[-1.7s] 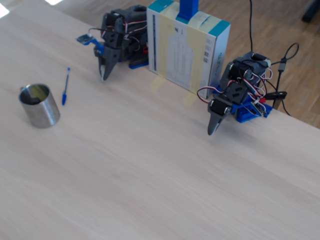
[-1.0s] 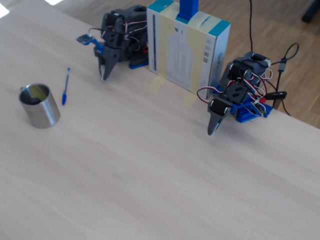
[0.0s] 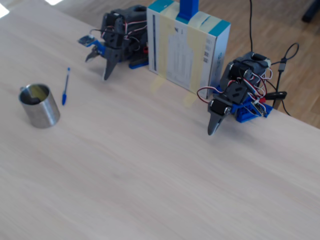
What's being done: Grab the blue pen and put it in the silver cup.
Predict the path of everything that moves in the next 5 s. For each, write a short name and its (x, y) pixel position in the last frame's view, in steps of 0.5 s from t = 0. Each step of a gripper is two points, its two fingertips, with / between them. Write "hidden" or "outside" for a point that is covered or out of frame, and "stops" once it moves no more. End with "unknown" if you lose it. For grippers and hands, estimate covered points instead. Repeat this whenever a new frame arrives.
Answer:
gripper: (103, 80)/(81, 76) (99, 72)/(77, 66) (93, 62)/(69, 59) (81, 64)/(58, 65) (80, 74)/(58, 81) (77, 80)/(55, 87) (72, 83)/(49, 90) (69, 93)/(47, 100) (69, 96)/(47, 102) (70, 97)/(56, 101) (70, 97)/(63, 99)

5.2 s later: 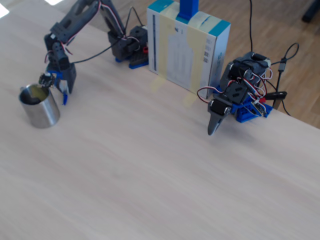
blue ballpoint pen: (67, 87) (69, 87) (69, 87) (69, 82) (70, 78) (70, 72) (71, 60) (77, 48) (79, 37) (74, 35) (60, 41)
gripper: (70, 97)/(66, 98) (69, 96)/(68, 97) (69, 96)/(68, 97) (72, 92)/(71, 93) (69, 86)/(68, 87) (66, 80)/(65, 80) (64, 64)/(63, 64) (74, 49)/(73, 49) (75, 35)/(74, 34) (70, 28)/(68, 27) (56, 29)/(55, 27)

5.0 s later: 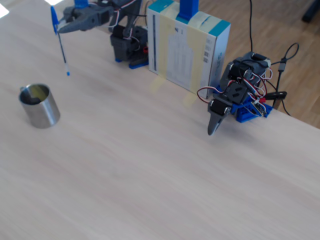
blue ballpoint pen: (60, 41) (50, 37) (39, 34) (36, 47) (29, 57) (30, 74) (35, 87) (38, 91) (32, 97) (27, 101) (27, 101)
gripper: (56, 29)/(55, 27) (43, 26)/(43, 25) (36, 22)/(35, 21) (32, 37)/(31, 35) (24, 48)/(23, 46) (24, 68)/(23, 66) (31, 86)/(30, 85) (35, 92)/(34, 91) (36, 95)/(30, 89) (39, 94)/(20, 76) (48, 85)/(31, 67)

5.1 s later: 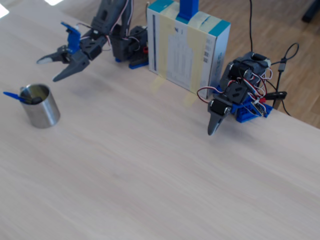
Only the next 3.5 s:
gripper: (50, 82)/(33, 64) (63, 75)/(46, 58) (77, 80)/(58, 68) (88, 80)/(69, 71) (101, 82)/(85, 78) (103, 81)/(102, 81) stops

